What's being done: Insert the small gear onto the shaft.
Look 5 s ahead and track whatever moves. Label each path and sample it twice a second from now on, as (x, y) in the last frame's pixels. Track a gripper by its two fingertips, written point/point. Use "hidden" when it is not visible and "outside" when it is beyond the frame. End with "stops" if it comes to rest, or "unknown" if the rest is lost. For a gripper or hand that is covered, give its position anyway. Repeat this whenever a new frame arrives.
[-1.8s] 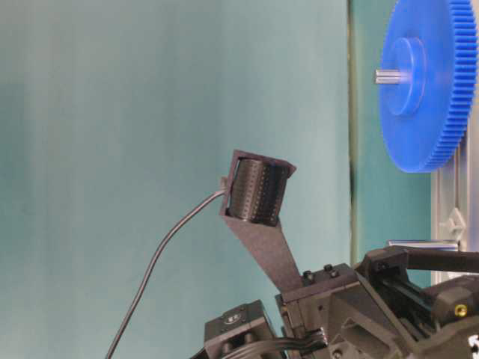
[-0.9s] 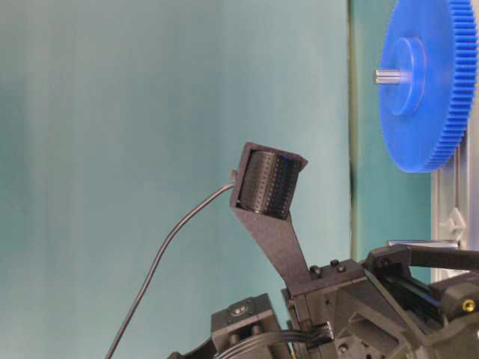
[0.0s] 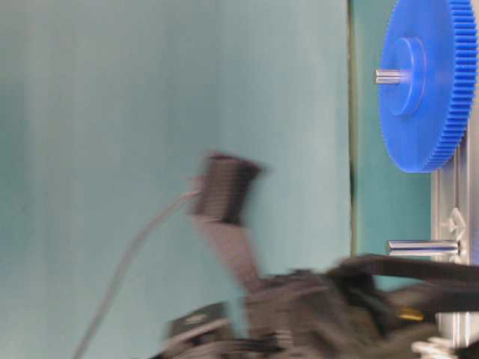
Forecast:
small blue gear: hidden (335, 263) (306, 256) (358, 257) (387, 252) stops
black robot gripper: outside (323, 271)/(313, 262) (298, 263)/(289, 255) (352, 262)/(343, 254) (386, 258)/(373, 251) (386, 251)/(373, 246) (386, 248)/(373, 242) (387, 250)/(373, 241) (387, 247)/(373, 237) (359, 239)/(334, 230) (379, 267)/(361, 257)

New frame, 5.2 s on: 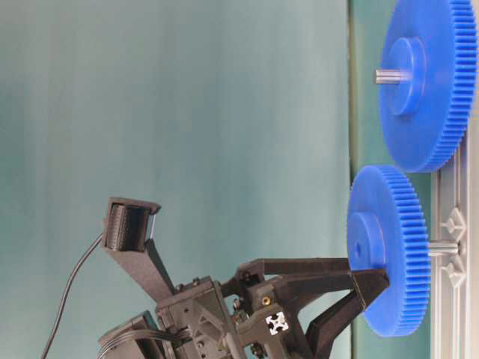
small blue gear: (389, 251) (389, 251) (389, 251) (394, 250) (436, 250) (442, 250) stops
black robot gripper: (388, 279)/(372, 268) (363, 260)/(338, 253) (334, 231)/(314, 226) (350, 242)/(336, 240) (345, 267)/(334, 266) (253, 302)/(248, 298) outside outside outside outside outside

